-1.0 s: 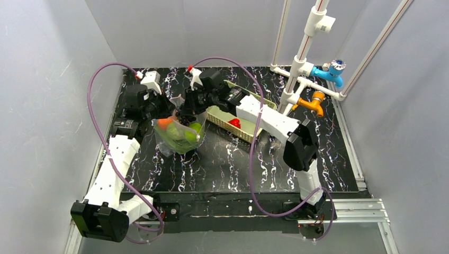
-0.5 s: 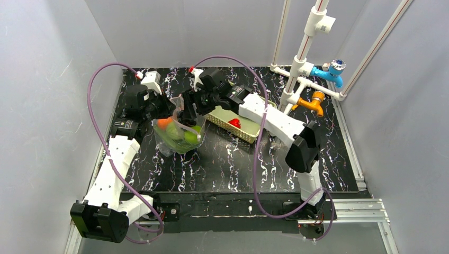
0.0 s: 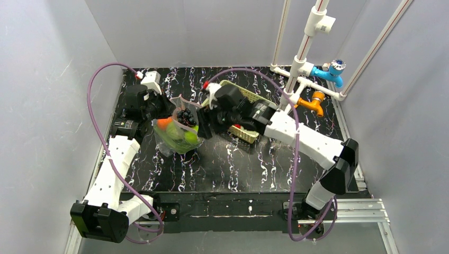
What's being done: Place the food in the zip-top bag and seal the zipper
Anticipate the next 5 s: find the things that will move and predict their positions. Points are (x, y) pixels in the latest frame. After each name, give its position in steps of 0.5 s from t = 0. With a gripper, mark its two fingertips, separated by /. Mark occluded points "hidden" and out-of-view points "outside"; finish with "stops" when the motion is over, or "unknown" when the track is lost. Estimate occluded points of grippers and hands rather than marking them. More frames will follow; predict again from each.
clear zip-top bag: (180, 128) (180, 128) (180, 128) (187, 125) (194, 126) (204, 137) (208, 143) (212, 148) (213, 151) stops
dark grape bunch: (186, 117) (186, 117) (186, 117) hidden (195, 110) (203, 125) hidden hidden hidden hidden hidden
green apple: (192, 135) (191, 136) (191, 137) (197, 129) (206, 129) (212, 143) (219, 139) (222, 142) stops
pale green cabbage: (175, 131) (175, 131) (175, 131) (184, 132) (193, 134) (200, 145) (209, 152) (214, 156) stops
orange fruit: (165, 123) (165, 123) (165, 123) (175, 130) (182, 136) (192, 143) (201, 161) (206, 168) stops
dark green vegetable: (182, 143) (182, 143) (182, 143) (195, 142) (206, 145) (211, 157) (227, 157) (232, 161) stops
robot's left gripper: (174, 105)/(174, 105) (174, 105)/(174, 105) (173, 105)/(175, 105) (141, 117)/(162, 113) (146, 138)/(162, 134) (177, 125)/(191, 145) (190, 105)/(197, 132) (214, 111)/(214, 134) (211, 128)/(211, 128) (208, 135)/(208, 135) (209, 132)/(209, 132)
robot's right gripper: (198, 135)/(212, 127) (192, 137)/(201, 132) (196, 132)/(197, 132) (202, 121)/(203, 121) (204, 118)/(204, 117) (212, 136)/(212, 136) (210, 125)/(210, 124) (212, 126)/(212, 125) (216, 128)/(217, 126) (221, 146)/(229, 125) (226, 144)/(229, 128)

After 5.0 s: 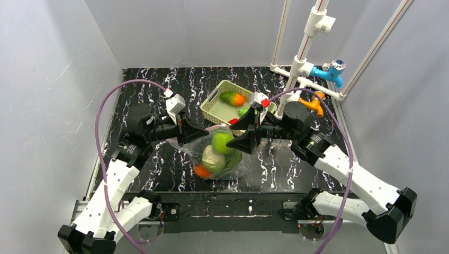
clear zip-top bag: (214, 153) (214, 152) (213, 152) (213, 152) (214, 152) (215, 152) (222, 150) (225, 148) (225, 147) stops
green apple: (222, 142) (222, 144) (222, 145) (222, 145) (223, 144) (227, 144) (235, 141) (238, 139) (240, 138) stops
pale green cabbage: (213, 159) (213, 159) (213, 160) (213, 160) (214, 159) (215, 159) (224, 158) (227, 157) stops
orange fruit: (203, 169) (202, 169) (202, 170) (202, 170) (203, 169) (203, 169) (212, 170) (214, 170) stops
dark green vegetable: (231, 161) (231, 161) (231, 161) (231, 161) (232, 161) (234, 160) (240, 157) (241, 156) stops
robot's left gripper: (209, 132)/(209, 132) (210, 133)/(210, 133) (222, 119)/(223, 136) (227, 125)/(227, 130) (226, 126)/(226, 127) (225, 128)/(225, 129) (210, 133)/(210, 134) (199, 137)/(199, 137) (193, 139)/(193, 140) (187, 142)/(188, 143) (175, 119)/(189, 131)
robot's right gripper: (226, 144)/(229, 128) (221, 132)/(221, 132) (220, 133)/(220, 133) (220, 132)/(220, 132) (221, 131)/(221, 131) (228, 129)/(228, 129) (240, 124)/(240, 124) (247, 121)/(247, 121) stops

